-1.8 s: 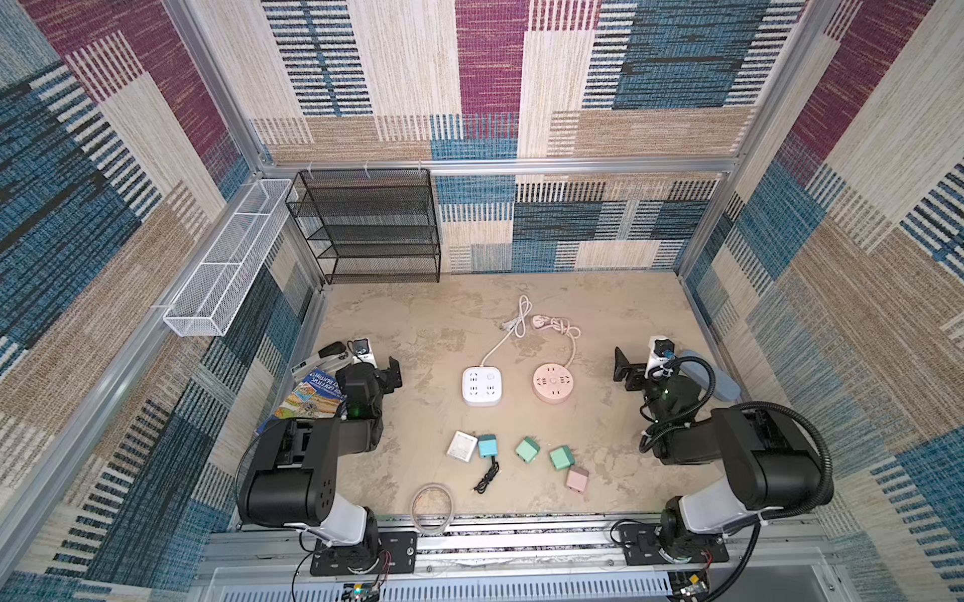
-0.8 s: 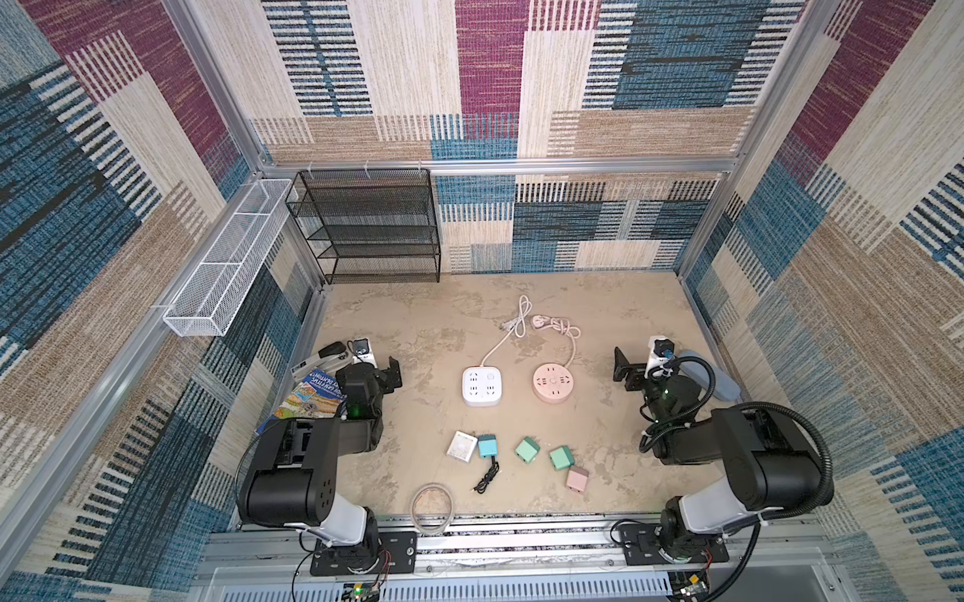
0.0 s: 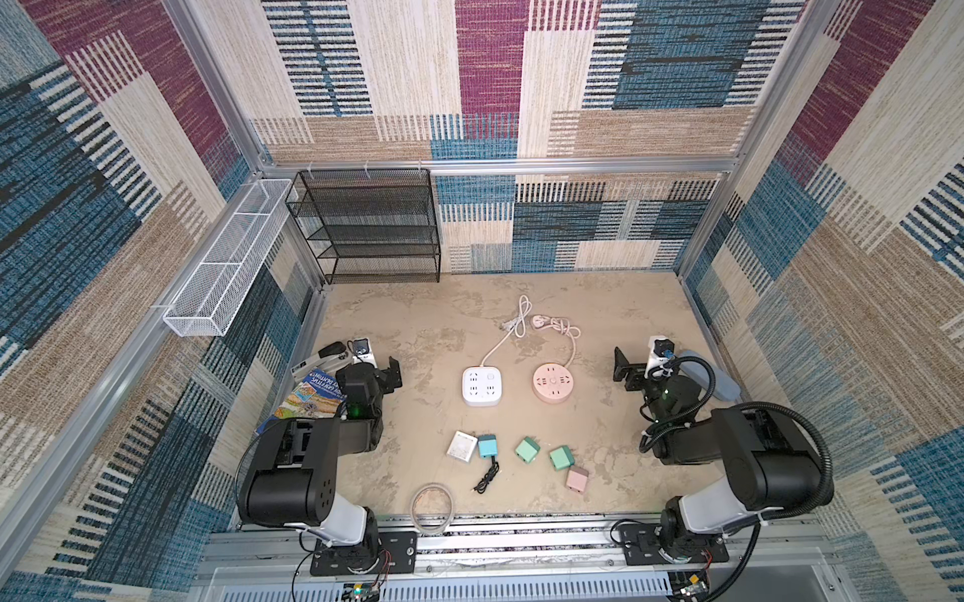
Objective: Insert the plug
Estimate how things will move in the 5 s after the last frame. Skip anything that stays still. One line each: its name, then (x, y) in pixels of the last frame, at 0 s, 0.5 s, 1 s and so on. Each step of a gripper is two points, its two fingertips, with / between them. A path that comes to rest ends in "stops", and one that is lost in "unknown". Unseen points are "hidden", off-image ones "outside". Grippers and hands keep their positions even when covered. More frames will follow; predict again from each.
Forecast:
pink plug adapter: (577, 479) (577, 479) (577, 479) (577, 479) (577, 479) (577, 479) (577, 479) (577, 479) hidden hidden (539, 417)
robot's left gripper: (352, 366)/(390, 359) (359, 346)/(399, 344) (389, 354)/(426, 346) (427, 375)/(467, 376) (438, 381)/(478, 386) (449, 381)/(488, 386) (450, 381)/(489, 386) (448, 381)/(487, 386) (448, 382)/(487, 386) (460, 382)/(497, 388) (488, 406)/(518, 413)
robot's right gripper: (617, 349)/(655, 347) (623, 322)/(663, 322) (607, 325)/(642, 336) (571, 402)/(601, 409) (568, 451)/(593, 456) (568, 466)/(592, 472) (567, 469)/(590, 475) (568, 479)/(591, 485) (573, 481)/(592, 486) (557, 456)/(576, 457) (537, 438)/(553, 428)

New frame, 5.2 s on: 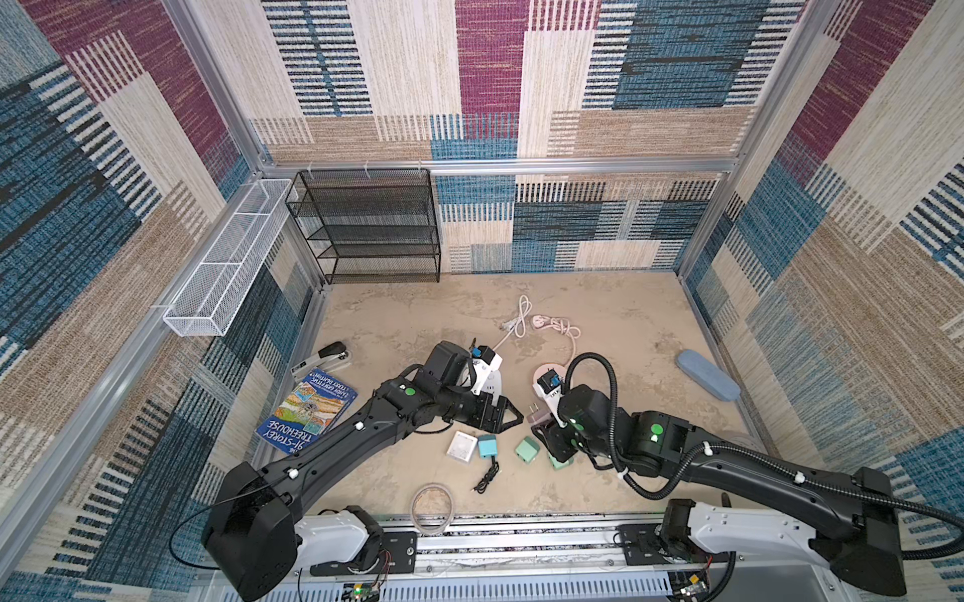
pink plug adapter: (539, 417) (531, 417) (526, 416) (524, 409) (520, 394) (521, 385) (522, 377) (524, 373) (524, 371) (522, 376) (536, 359)
robot's left gripper: (495, 412)/(522, 420) (510, 415)/(531, 421) (523, 417)/(534, 419) (530, 416)/(536, 417) (512, 390)/(518, 387) (516, 372)/(517, 365) (520, 376)/(520, 369) (522, 377)/(522, 370) (523, 374)/(523, 367) (526, 375)/(524, 363) (503, 338)/(509, 318)
robot's right gripper: (533, 430)/(547, 419) (523, 431)/(537, 419) (521, 430)/(535, 417) (525, 426)/(538, 413) (526, 401)/(551, 383) (524, 389)/(544, 367) (523, 386)/(541, 364) (519, 385)/(532, 367) (519, 382)/(528, 368) (518, 384)/(528, 369) (530, 381)/(541, 370)

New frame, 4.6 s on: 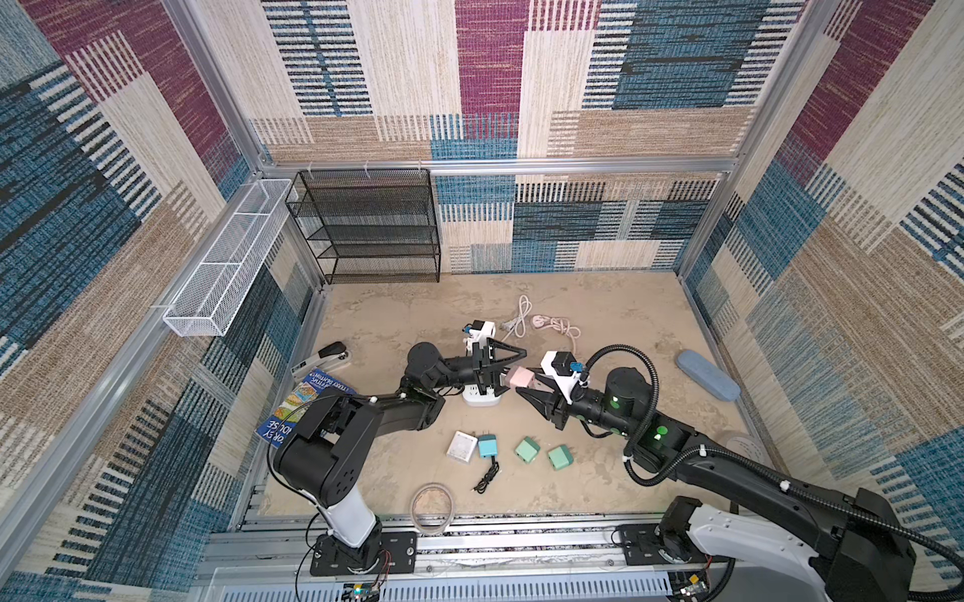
pink plug adapter: (521, 378) (540, 354) (551, 340) hidden (559, 358) (557, 362) stops
robot's left gripper: (527, 374)/(525, 353) (495, 327)/(508, 310) (453, 360)/(487, 353) (439, 386)/(479, 391) (448, 390)/(486, 396) stops
robot's right gripper: (518, 387)/(527, 372) (535, 369)/(547, 360) (553, 328)/(568, 327) (553, 341)/(567, 341) (551, 353)/(566, 352) (551, 361)/(565, 360) stops

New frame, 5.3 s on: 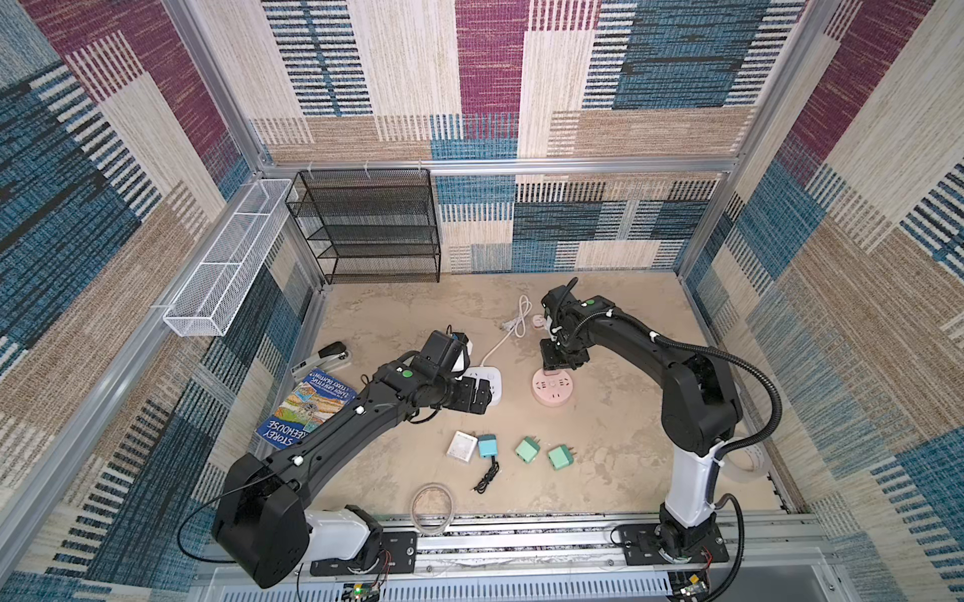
pink plug adapter: (551, 367) (550, 366) (550, 364) (550, 363) (566, 358) (569, 358) (563, 361) (559, 361) stops
round pink power strip: (553, 387) (553, 385) (553, 384) (553, 382) (567, 376) (568, 375) (562, 379) (557, 379) stops
robot's left gripper: (453, 393)/(491, 399) (454, 393)/(491, 398) (453, 393)/(491, 399) (452, 392)/(489, 398) (440, 385)/(479, 388) (453, 383)/(491, 386) (455, 385)/(492, 388) (455, 386)/(492, 389) (455, 385)/(492, 388) (462, 389)/(498, 392) (480, 396)/(515, 403)
robot's right gripper: (546, 368)/(560, 366) (545, 367)/(559, 365) (543, 369)/(558, 367) (543, 364)/(557, 362) (564, 350)/(579, 350) (564, 356)/(579, 357) (555, 359)/(570, 361) (543, 349)/(567, 352) (537, 403)/(561, 400) (547, 459)/(567, 456) (561, 481)/(578, 479)

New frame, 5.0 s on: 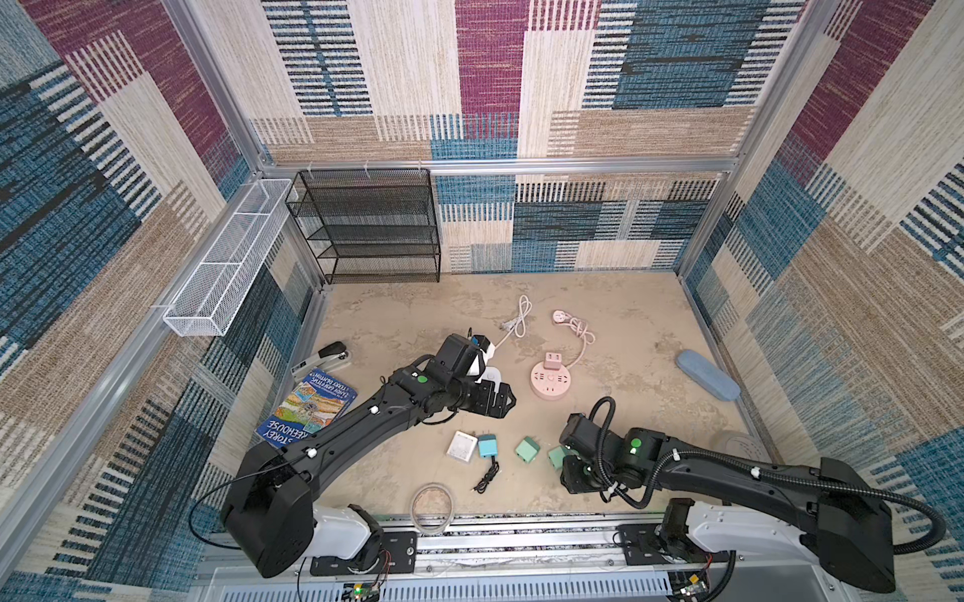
robot's left gripper: (480, 396)/(515, 403) (486, 398)/(522, 407) (506, 409)/(541, 421) (535, 429)/(569, 445) (543, 436)/(570, 449) (548, 442)/(570, 453) (549, 444)/(567, 454) (543, 435)/(561, 443) (537, 386)/(555, 385) (544, 367)/(552, 354) (561, 354)/(566, 338)
robot's right gripper: (562, 481)/(577, 480) (568, 465)/(579, 465) (573, 439)/(586, 440) (590, 427)/(602, 431) (595, 427)/(607, 431) (596, 426)/(607, 430) (594, 424)/(605, 428) (592, 421)/(603, 424) (590, 396)/(602, 398) (569, 380)/(582, 377) (569, 369)/(580, 365)

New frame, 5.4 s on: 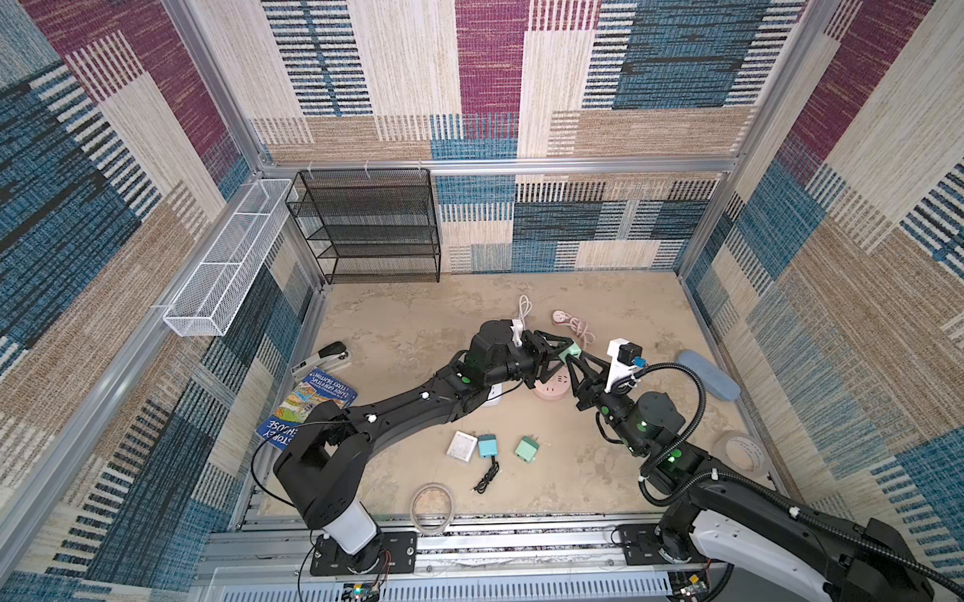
green plug adapter: (571, 352) (575, 350) (574, 343) (566, 342) (565, 349) (574, 359) (573, 367) (570, 371) stops
robot's left gripper: (567, 358)/(572, 342) (571, 356)/(576, 340) (546, 355)/(557, 321) (474, 339)/(507, 324) (439, 377)/(480, 375) (444, 384)/(482, 386) stops
robot's right gripper: (567, 357)/(578, 354) (569, 354)/(575, 352) (569, 348)/(578, 346) (565, 340)/(574, 340) (557, 352)/(566, 352) (571, 359)/(580, 359) (572, 365)/(581, 366) (568, 368)/(577, 369) stops

